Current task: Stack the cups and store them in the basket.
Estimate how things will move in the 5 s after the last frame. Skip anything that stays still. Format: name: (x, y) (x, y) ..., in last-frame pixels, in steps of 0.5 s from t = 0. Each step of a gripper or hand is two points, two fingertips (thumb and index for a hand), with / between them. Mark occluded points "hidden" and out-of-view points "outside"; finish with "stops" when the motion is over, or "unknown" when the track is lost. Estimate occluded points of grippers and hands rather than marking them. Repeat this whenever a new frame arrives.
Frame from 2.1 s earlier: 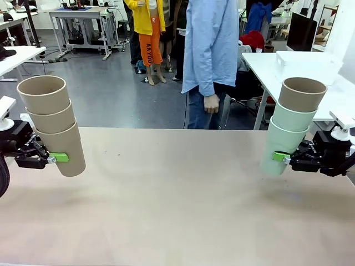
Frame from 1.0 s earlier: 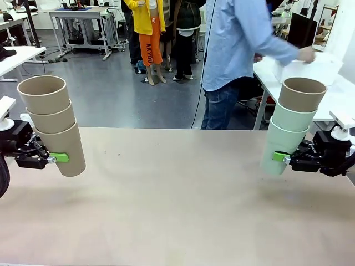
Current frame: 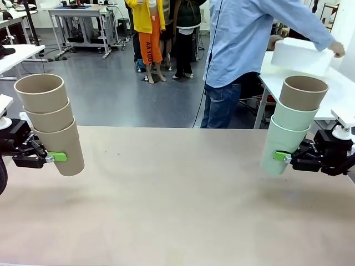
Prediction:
white plastic basket: (303, 56) (300, 34) (295, 36) (291, 39) (270, 48) (236, 62) (206, 72) (190, 85) (184, 102) (179, 130) (178, 143)
hand on the left: (334, 53)/(339, 57) (317, 25)/(317, 33) (307, 25)/(307, 33) (296, 26)/(298, 34) (258, 34)/(261, 43) (201, 46)/(204, 56) (159, 53)/(160, 63) (140, 63)/(141, 72) (129, 77)/(133, 86) (116, 101)/(121, 110) (109, 113)/(114, 121)
hand on the right: (282, 38)/(276, 47) (283, 13)/(287, 21) (281, 15)/(287, 21) (280, 17)/(288, 21) (273, 26)/(278, 30) (263, 40)/(260, 47) (246, 52)/(241, 60) (239, 66)/(234, 75) (241, 82)/(237, 92) (246, 108)/(240, 116) (248, 119)/(241, 125)

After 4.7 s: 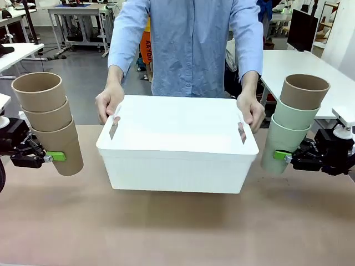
stack of brown cups: (51, 124) (51, 124) (51, 124) (51, 124) (51, 124) (44, 111) (37, 98) (47, 75) (98, 67) (148, 90) (173, 118)
white plastic basket: (177, 144) (179, 142) (177, 143) (175, 145) (173, 150) (175, 149) (177, 148) (177, 147) (179, 148) stops
hand on the left: (110, 114)/(115, 122) (109, 112)/(114, 120) (109, 114)/(114, 121) (105, 116)/(112, 123) (104, 121)/(112, 127) (105, 127)/(113, 132) (105, 132)/(114, 136) (106, 135)/(115, 138) (107, 137)/(116, 139) stops
hand on the right: (248, 122)/(241, 127) (248, 117)/(241, 123) (248, 119)/(240, 124) (246, 122)/(239, 127) (246, 127)/(238, 130) (247, 120)/(240, 124) (248, 114)/(242, 117) (248, 112)/(242, 115) (249, 113)/(244, 116) stops
robot's left gripper: (65, 156)/(77, 136) (65, 156)/(77, 136) (65, 156)/(77, 136) (65, 156)/(77, 136) (65, 156)/(77, 136) (65, 156)/(77, 136) (57, 145)/(71, 127) (49, 108)/(68, 94) (102, 102)/(113, 90) (142, 134)/(147, 118) (163, 148)/(164, 130)

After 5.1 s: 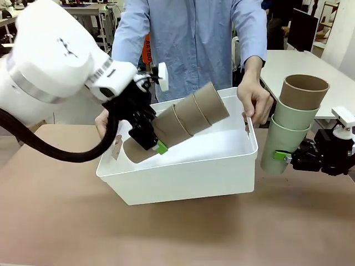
stack of brown cups: (177, 124) (176, 140) (174, 155) (171, 162) (170, 165) (171, 167) (173, 163) (174, 159) (180, 159) (190, 163) (194, 166)
white plastic basket: (180, 148) (182, 148) (183, 148) (182, 147) (182, 147) (182, 146) (181, 143) (181, 141) (177, 139) (169, 137) (171, 139)
hand on the left: (110, 136)/(118, 139) (111, 137)/(120, 140) (113, 138)/(121, 140) (112, 138)/(120, 140) (110, 137)/(119, 139) (110, 134)/(119, 136) (109, 126)/(117, 129) (108, 118)/(115, 122) (106, 106)/(112, 111) (104, 91)/(108, 97) (107, 90)/(112, 97)
hand on the right: (250, 115)/(245, 117) (251, 116)/(245, 117) (251, 118)/(246, 117) (250, 119)/(244, 118) (249, 119)/(244, 118) (250, 119)/(245, 118) (253, 117)/(246, 117) (255, 116)/(247, 117) (252, 122)/(243, 123) (246, 134)/(236, 134) (247, 139)/(237, 138)
robot's left gripper: (166, 153)/(166, 135) (167, 175)/(167, 156) (167, 183)/(168, 162) (167, 180)/(167, 158) (149, 154)/(152, 134) (75, 84)/(92, 69) outside/(12, 47) outside/(16, 49) stops

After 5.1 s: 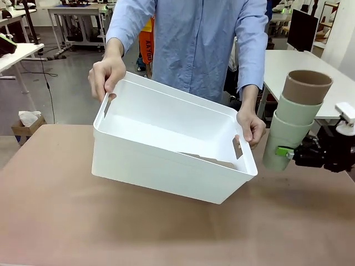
stack of green and brown cups: (295, 120) (312, 66) (281, 54) (223, 68) (201, 79) (206, 81) (193, 93) (178, 109) (175, 122) (177, 131) (176, 137)
hand on the left: (108, 91)/(113, 97) (110, 90)/(114, 97) (110, 92)/(115, 98) (109, 93)/(114, 99) (110, 94)/(115, 100) (110, 95)/(115, 101) (109, 98)/(114, 103) (108, 100)/(113, 105) (108, 100)/(112, 106) stops
robot's right gripper: (271, 131)/(275, 146) (287, 89)/(289, 102) (264, 81)/(259, 95) (231, 93)/(224, 108) (213, 100)/(205, 116) (217, 101)/(211, 117) (206, 109)/(201, 126) (192, 119)/(188, 138) (192, 128)/(188, 148) (194, 139)/(190, 158) (192, 139)/(187, 159)

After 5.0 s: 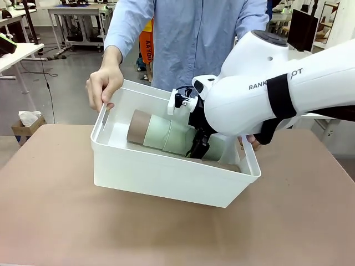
stack of brown cups: (197, 170) (199, 169) (202, 168) (208, 162) (214, 153) hidden hidden hidden hidden hidden hidden
stack of green and brown cups: (176, 137) (182, 142) (186, 144) (192, 140) (197, 132) (193, 125) (192, 112) hidden hidden (191, 62) (192, 63)
white plastic basket: (174, 144) (176, 144) (179, 143) (181, 139) (183, 133) (179, 126) (179, 112) (183, 86) (184, 68) (184, 68) (188, 67)
hand on the left: (105, 100)/(110, 106) (108, 101)/(113, 107) (109, 102)/(114, 107) (109, 102)/(115, 108) (108, 102)/(115, 107) (103, 95)/(111, 101) (106, 82)/(113, 90) (120, 58)/(126, 66) (133, 42)/(138, 49) (140, 46)/(144, 53) (142, 46)/(145, 52)
hand on the right: (251, 141)/(240, 140) (253, 140)/(241, 139) (254, 138)/(243, 138) (259, 127)/(248, 128) (262, 109)/(251, 112) (257, 100)/(247, 104) (253, 85)/(245, 91) (247, 60)/(240, 68) (238, 46)/(232, 53) (230, 51)/(225, 57) (231, 50)/(226, 56)
robot's right gripper: (192, 139)/(187, 159) (195, 128)/(189, 150) (220, 99)/(216, 118) (285, 58)/(286, 73) (318, 67)/(326, 85) (316, 70)/(324, 88) stops

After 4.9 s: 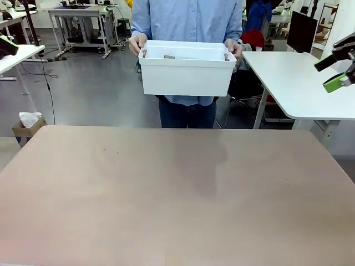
stack of green and brown cups: (192, 63) (194, 63) hidden (277, 44) hidden hidden hidden hidden hidden (308, 65) (308, 65)
white plastic basket: (187, 68) (199, 65) (230, 60) (263, 49) (279, 49) (290, 51) (300, 56) (308, 66) stops
hand on the left: (141, 47)/(145, 53) (152, 45)/(155, 52) (192, 43)/(195, 52) (248, 39)/(252, 47) (274, 40)/(278, 48) (292, 43)/(297, 49) (308, 49)/(311, 55) (320, 60)/(319, 69) (320, 61)/(319, 72) (275, 79)/(272, 86) (239, 96)/(236, 101)
hand on the right: (231, 51)/(226, 57) (238, 46)/(233, 53) (261, 39)/(256, 46) (277, 26)/(276, 34) (283, 26)/(281, 34) (285, 29)/(283, 37) (290, 36)/(286, 41) (298, 47)/(293, 49) (299, 48)/(294, 50) outside outside

